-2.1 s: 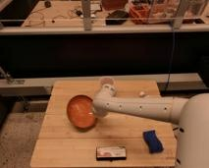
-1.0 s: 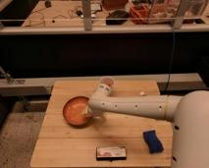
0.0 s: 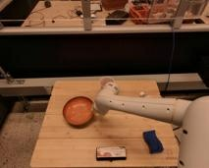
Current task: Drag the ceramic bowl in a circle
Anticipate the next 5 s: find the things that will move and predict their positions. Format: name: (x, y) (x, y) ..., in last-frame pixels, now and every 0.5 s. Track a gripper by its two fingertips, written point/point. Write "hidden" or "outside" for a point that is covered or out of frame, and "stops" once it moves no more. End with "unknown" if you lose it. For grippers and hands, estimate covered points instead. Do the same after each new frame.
orange ceramic bowl: (78, 111) (80, 111) (81, 111) (83, 111) (77, 119) (68, 127) (63, 119) (69, 109) (80, 109) (85, 113) (81, 123)
robot's right gripper: (103, 115)/(92, 112) (102, 115)/(94, 111) (101, 114)/(94, 110) (102, 115)/(97, 113) (99, 123)/(93, 122) (88, 127)/(81, 127) (82, 116)/(76, 115) (88, 108)/(83, 107) (102, 108)/(97, 106) (105, 117)/(100, 115) (105, 125)/(99, 123)

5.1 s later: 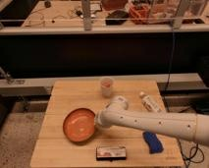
orange ceramic bowl: (80, 125) (69, 126) (67, 118) (73, 108) (85, 107) (91, 114) (85, 124) (71, 127) (67, 119) (73, 109) (84, 105)
robot's right gripper: (100, 126)/(94, 125) (89, 127)/(83, 126) (86, 115)/(81, 115) (90, 107)/(87, 107) (104, 108)/(102, 107) (108, 118)/(106, 117) (104, 127)/(101, 127) (90, 126)/(87, 125) (86, 116)/(84, 115) (91, 107)/(89, 107) (102, 107)/(101, 107)

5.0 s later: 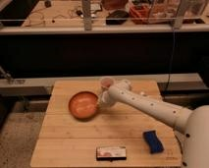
orange ceramic bowl: (84, 105) (98, 110) (88, 118) (79, 126) (75, 128) (72, 124) (68, 110) (71, 103) (79, 106) (88, 109) (86, 114)
robot's right gripper: (102, 107)/(101, 107) (114, 115)/(113, 114) (106, 122)/(105, 122) (93, 127)/(92, 127) (93, 127)/(92, 127) (89, 119)/(87, 119) (82, 104)/(81, 104) (90, 102)/(89, 101) (96, 105)/(95, 104) (106, 111)/(105, 110) (106, 119)/(104, 118)

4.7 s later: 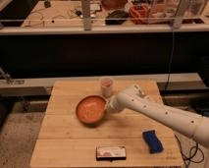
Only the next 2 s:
orange ceramic bowl: (91, 110) (83, 116) (74, 123) (74, 117) (78, 109)
robot's right gripper: (108, 112)/(106, 112) (103, 122)/(100, 121) (92, 123)/(89, 123) (88, 113)/(85, 112) (91, 106)/(90, 105)

